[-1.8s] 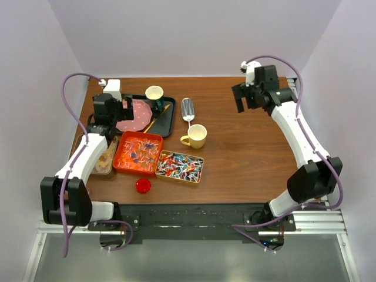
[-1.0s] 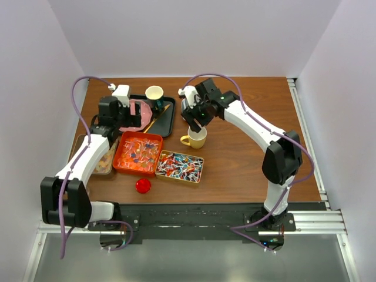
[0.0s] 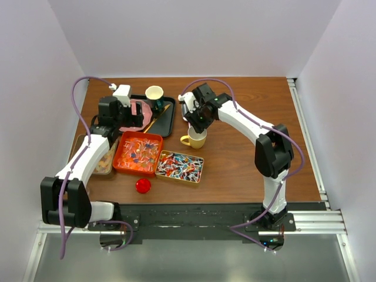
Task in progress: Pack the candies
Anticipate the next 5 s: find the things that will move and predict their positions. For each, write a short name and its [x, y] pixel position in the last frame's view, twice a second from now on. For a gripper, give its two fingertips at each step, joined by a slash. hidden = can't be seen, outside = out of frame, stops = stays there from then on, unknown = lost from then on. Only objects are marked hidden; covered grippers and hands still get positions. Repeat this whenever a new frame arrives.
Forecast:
yellow mug: [196, 136] [195, 137] [214, 129] [241, 118] [254, 111] [257, 108] [259, 107] stops
gold tin of lollipops: [180, 167] [180, 167] [180, 167] [180, 167] [180, 167] [180, 167] [180, 167] [180, 167] [193, 161] [206, 154] [221, 148]
robot's left gripper: [124, 115]/[142, 117] [125, 115]/[143, 118] [138, 118]/[154, 121] [145, 113]/[160, 118] [145, 117]/[160, 124] [147, 122]/[162, 130] [145, 126]/[158, 137] [138, 130]/[151, 141] [131, 130]/[146, 137] [129, 137]/[143, 146] [144, 146]/[152, 155]
robot's right gripper: [197, 131]/[202, 126] [199, 131]/[202, 128] [210, 128]/[210, 128] [256, 111]/[256, 111] [263, 106]/[263, 106] [264, 104]/[273, 103] [263, 98]/[277, 97] [188, 143]/[192, 133] [185, 157]/[187, 149] [195, 150]/[195, 150] [235, 144]/[235, 144]

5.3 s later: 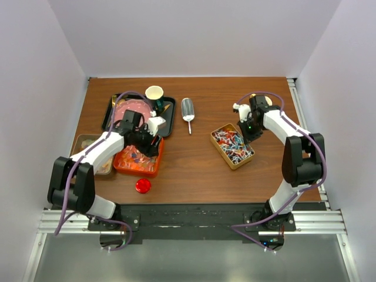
gold tin of lollipops: [233, 146] [234, 145] [237, 145] [240, 146] [240, 146] [240, 146] [240, 146] [241, 147] stops
orange tin of lollipops: [139, 154] [149, 156] [151, 157] [154, 157] [160, 157] [175, 154] [189, 150] [201, 145] [206, 143] stops
robot's left gripper: [152, 149]/[158, 154] [166, 161]/[167, 162] [163, 157]/[170, 165] [172, 147]/[180, 152] [179, 156]/[179, 156] [187, 169]/[187, 169] [199, 163]/[199, 163] [209, 159]/[209, 159] [208, 135]/[211, 148] [121, 135]/[133, 142] [111, 152]/[118, 154]
robot's right gripper: [245, 143]/[245, 143] [248, 142]/[248, 142] [250, 140]/[250, 140] [252, 145]/[255, 144] [253, 137]/[261, 135] [253, 137]/[261, 135] [255, 137]/[263, 135] [257, 137]/[265, 136] [255, 133]/[264, 131] [250, 131]/[259, 130] [249, 130]/[258, 129]

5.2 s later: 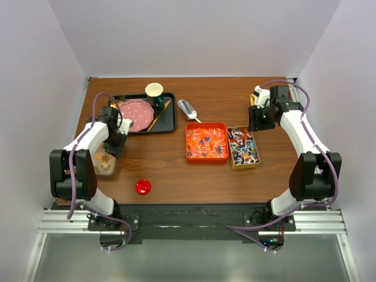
silver tin of gummies: [95, 156] [110, 156] [133, 157] [153, 154] [163, 149] stops
clear glass jar: hidden hidden hidden [75, 187] [75, 187] [75, 187] hidden hidden hidden [107, 165] [173, 177]
robot's left gripper: [117, 156]/[119, 157] [131, 161]/[132, 162] [147, 169]/[148, 170] [162, 171]/[162, 171] [165, 164]/[165, 164] [126, 128]/[134, 142] [63, 145]/[79, 155] [54, 172]/[68, 178] [66, 179]/[69, 180] [109, 141]/[109, 141] [177, 163]/[177, 164]
robot's right gripper: [249, 130]/[258, 129] [249, 128]/[258, 127] [249, 129]/[258, 127] [249, 129]/[258, 128] [250, 130]/[258, 129] [248, 131]/[256, 129] [239, 130]/[250, 128] [236, 132]/[246, 128] [238, 134]/[249, 130] [243, 139]/[254, 134] [250, 143]/[262, 139]

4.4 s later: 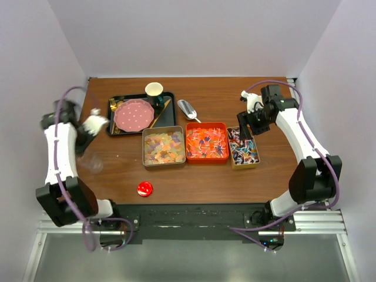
clear glass jar: [90, 162] [156, 174] [191, 178] [198, 176] stops
metal scoop: [189, 111] [189, 111] [189, 111] [189, 111] [189, 111] [189, 111] [189, 111] [189, 111] [190, 111] [190, 108] [189, 102]
robot's left gripper: [81, 155]/[82, 155] [167, 151]/[167, 152] [188, 171]/[188, 171] [196, 163]/[196, 169] [203, 120]/[209, 134] [169, 92]/[177, 97] [173, 91]/[180, 94] [175, 99]/[182, 102] [180, 102]/[181, 102] [182, 100]/[182, 100] [180, 91]/[180, 91]
robot's right gripper: [241, 139]/[251, 134] [249, 142]/[261, 138] [253, 139]/[266, 134] [254, 142]/[267, 137] [252, 138]/[264, 134] [245, 127]/[257, 124] [245, 127]/[258, 124] [247, 128]/[259, 125] [247, 128]/[259, 125] [245, 129]/[257, 126] [236, 121]/[246, 118]

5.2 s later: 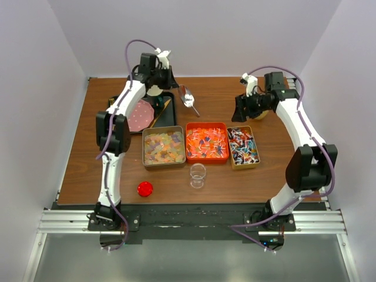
metal scoop: [188, 99] [187, 101] [186, 102] [187, 107] [184, 106] [183, 105] [184, 103] [190, 100] [193, 108] [192, 112] [196, 115]
robot's left gripper: [178, 86]/[178, 86] [174, 87]/[174, 87] [175, 89]/[175, 89] [176, 96]/[176, 96] [174, 95]/[174, 95] [173, 95]/[173, 95] [168, 92]/[175, 91] [170, 87]/[174, 88] [178, 99]/[181, 99] [184, 102]/[184, 102] [186, 107]/[186, 107]
robot's right gripper: [232, 120]/[241, 115] [213, 114]/[221, 107] [204, 114]/[212, 107] [192, 114]/[199, 107] [190, 116]/[195, 110] [189, 120]/[192, 116] [193, 115]/[194, 114] [204, 109]/[205, 108] [206, 117]/[207, 116] [205, 119]/[205, 118] [222, 109]/[227, 102]

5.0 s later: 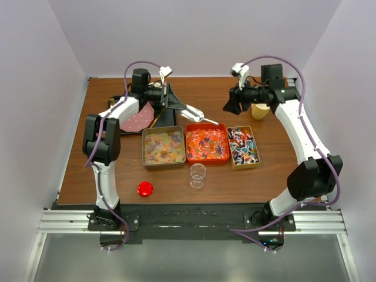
metal scoop: [196, 115] [197, 115] [197, 115] [209, 118] [222, 121] [245, 144] [251, 160] [254, 161] [251, 156] [246, 153] [245, 151]
robot's left gripper: [186, 107]/[186, 107] [188, 108]/[188, 108] [188, 108]/[188, 108] [189, 109]/[189, 108] [185, 102]/[190, 101] [185, 104]/[193, 107] [188, 112]/[197, 115] [188, 110]/[197, 113] [186, 104]/[194, 106] [180, 101]/[189, 102] [180, 101]/[189, 102]
robot's right gripper: [222, 109]/[227, 102] [209, 121]/[213, 113] [205, 123]/[207, 117] [208, 119]/[208, 118] [233, 125]/[234, 125] [254, 149]/[255, 149] [259, 163]/[260, 163] [261, 164]/[262, 164] [260, 158]/[261, 157] [255, 154]/[256, 154] [251, 155]/[252, 154]

